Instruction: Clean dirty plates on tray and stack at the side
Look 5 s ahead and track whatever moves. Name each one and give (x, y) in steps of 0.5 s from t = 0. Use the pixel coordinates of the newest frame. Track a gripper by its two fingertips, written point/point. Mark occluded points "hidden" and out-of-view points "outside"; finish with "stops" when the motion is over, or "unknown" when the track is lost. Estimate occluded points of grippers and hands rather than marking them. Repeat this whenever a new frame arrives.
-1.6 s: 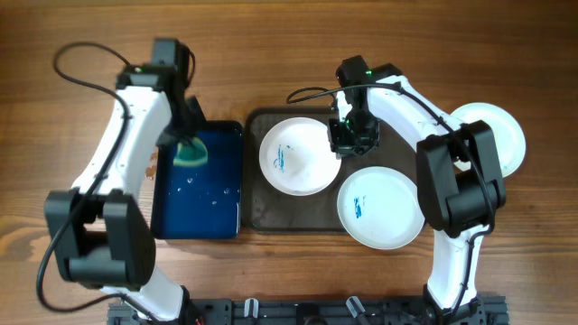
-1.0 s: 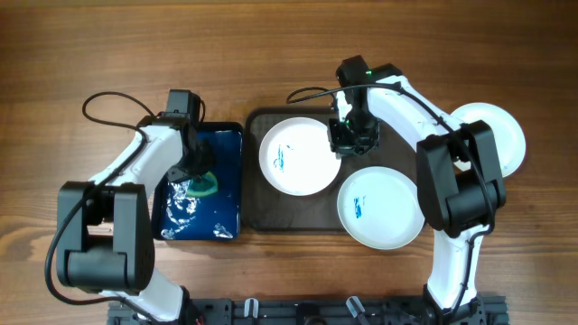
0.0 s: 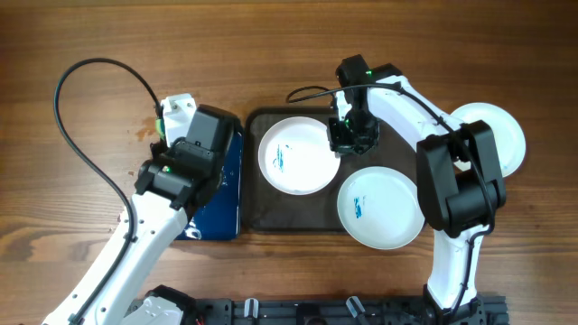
green and yellow sponge: (163, 129) (183, 145) (204, 160) (223, 172) (272, 154) (291, 166) (279, 170) (268, 173) (261, 175) (271, 172) (282, 171)
white plate with blue smear: (299, 155) (298, 155) (298, 155) (297, 155) (296, 155) (291, 154) (280, 156) (269, 158) (262, 159) (273, 156) (284, 155)
white plate with blue smear: (381, 208) (381, 208) (381, 208) (381, 208) (381, 208) (381, 208) (371, 207) (362, 206) (356, 205) stops
dark tub of blue water: (197, 181) (197, 181) (197, 181) (197, 181) (197, 181) (197, 181) (188, 182) (179, 183) (173, 183) stops
dark grey tray: (333, 170) (333, 170) (333, 170) (333, 170) (333, 170) (333, 170) (324, 169) (315, 169) (310, 169) stops
robot's left gripper: (172, 139)/(172, 139) (164, 136)/(164, 136) (193, 157)/(193, 157) (216, 164)/(216, 164) (267, 148)/(267, 148) (287, 160)/(287, 160) (265, 167)/(265, 167) (247, 166)/(247, 166) (252, 166)/(252, 166) (263, 164)/(263, 164) (276, 163)/(276, 163)
robot's right gripper: (338, 156)/(338, 156) (337, 155)/(337, 155) (336, 155)/(337, 155) (336, 155)/(336, 155) (334, 154)/(334, 154) (328, 154)/(328, 154) (322, 158)/(323, 158) (320, 157)/(331, 158) (316, 152)/(327, 154) (307, 142)/(317, 145) (316, 147)/(318, 148)

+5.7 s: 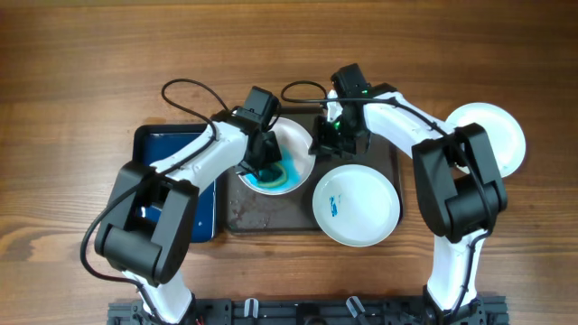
green and yellow sponge: (270, 169) (266, 169) (271, 167) (274, 163) (267, 154) (273, 155) (301, 166) (279, 159) (274, 156) (304, 165) (294, 157)
white plate with blue smear: (276, 156) (275, 156) (278, 154) (282, 151) (285, 145) (289, 146) (291, 151) (288, 149) (287, 149) (294, 153) (291, 148)
robot's left gripper: (262, 164)/(262, 164) (261, 163)/(261, 163) (268, 163)/(268, 163) (272, 152)/(272, 152) (265, 139)/(266, 139) (277, 148)/(277, 148) (304, 162)/(304, 162) (263, 145)/(264, 145) (258, 146)/(259, 146) (313, 164)/(313, 164) (291, 146)/(291, 146)
robot's right gripper: (312, 153)/(313, 153) (311, 154)/(312, 154) (316, 153)/(317, 153) (321, 150)/(321, 150) (324, 151)/(324, 151) (327, 152)/(327, 152) stops

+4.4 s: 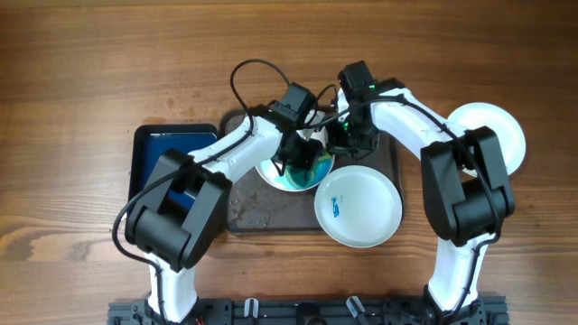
green and yellow sponge: (306, 167) (296, 159) (275, 147) (267, 155) (258, 160) (230, 157) (197, 170) (194, 171) (185, 171) (176, 172) (171, 171)
white plate with blue smear: (294, 153) (291, 149) (287, 146) (287, 153) (289, 155) (289, 152) (289, 138) (275, 122) (269, 119) (262, 116) (265, 116)
robot's left gripper: (312, 164)/(312, 164) (301, 154)/(301, 154) (261, 130)/(261, 130) (256, 146)/(256, 146) (263, 155)/(263, 155) (219, 143)/(219, 143) (187, 151)/(187, 151) (186, 154)/(186, 154) (185, 155)/(186, 155) (170, 155)/(171, 155) (157, 156)/(157, 156)
robot's right gripper: (331, 153)/(331, 153) (330, 151)/(330, 151) (327, 151)/(327, 151) (324, 154)/(325, 154) (327, 154)/(327, 154) (325, 150)/(325, 150) (333, 130)/(333, 130) (311, 117)/(312, 117) (300, 115)/(301, 115) stops

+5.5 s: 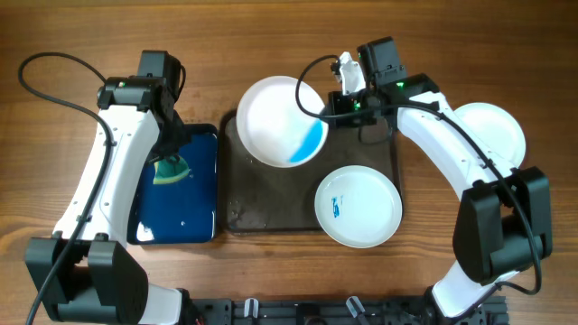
green and yellow sponge: (171, 169) (153, 167) (118, 169) (107, 173) (95, 177) (87, 184) (87, 184) (87, 184) (87, 184) (88, 184) (93, 182)
white plate with blue smear: (282, 121) (311, 153) (293, 147) (258, 155) (224, 163) (182, 177) (167, 143) (166, 142) (164, 132) (184, 124) (237, 122)
robot's left gripper: (157, 152)/(158, 152) (137, 151)/(137, 151) (100, 158)/(100, 158) (90, 162)/(90, 162) (75, 170)/(75, 170) (68, 178)/(68, 177) (68, 177)/(68, 177) (69, 177)/(69, 177) (70, 177)/(70, 177) stops
robot's right gripper: (322, 117)/(323, 117) (348, 139)/(348, 139) (328, 127)/(329, 127) (295, 124)/(295, 124) (256, 137)/(257, 137) (215, 145)/(215, 144) (187, 117)/(188, 117) (168, 119)/(169, 118) (165, 113)/(165, 112) (177, 110)/(177, 110) (259, 99)/(260, 99)

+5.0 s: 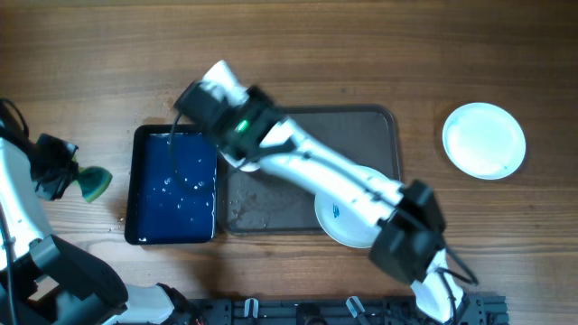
green and yellow sponge: (93, 182) (153, 154) (195, 149) (194, 149) (194, 153) (195, 167) stops
white plate with blue smear: (237, 122) (389, 74) (496, 127) (486, 142) stops
robot's left gripper: (74, 176)/(74, 176) (137, 143)/(137, 143) (184, 131)/(184, 131) (184, 131)/(184, 131) (182, 136)/(182, 136) (185, 150)/(185, 150) stops
robot's right gripper: (259, 99)/(260, 99) (440, 73)/(440, 73) (545, 149)/(545, 149) (505, 163)/(514, 176) (449, 120)/(462, 129) (397, 190)/(417, 201) (391, 228)/(404, 235) (390, 220)/(395, 223) (390, 205)/(391, 205) (379, 204)/(387, 207) (386, 213)/(395, 216)

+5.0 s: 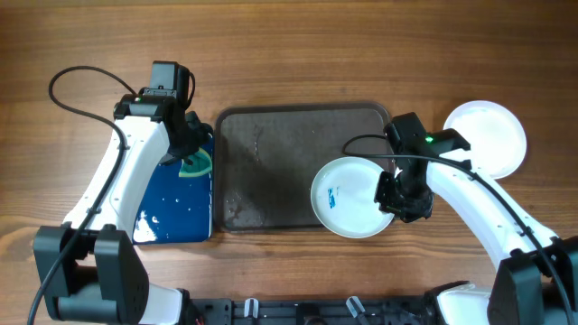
green and yellow sponge: (195, 163) (195, 163) (195, 163) (195, 171) (194, 195) (152, 159) (146, 138) (238, 159) (281, 172) (310, 183) (316, 191)
white plate with blue smear: (354, 197) (354, 197) (332, 179) (330, 168) (329, 168) (329, 168) (327, 168) (320, 169) (318, 171) (316, 174) (314, 178)
robot's left gripper: (185, 147)/(185, 147) (185, 147)/(185, 147) (185, 147)/(185, 147) (185, 155)/(185, 155) (181, 185)/(181, 185) (172, 147)/(172, 147) (136, 144)/(136, 144) (231, 152)/(231, 152) (299, 166)/(300, 166) (286, 168)/(286, 168) (292, 171)/(292, 171)
robot's right gripper: (386, 213)/(395, 216) (383, 221)/(393, 226) (371, 189)/(371, 189) (369, 178)/(369, 178) (368, 178)/(368, 178) (368, 178)/(368, 178) (368, 178)/(368, 178) (359, 174)/(359, 174) (356, 177)/(357, 177) (351, 181)/(352, 181) (348, 182)/(349, 182)

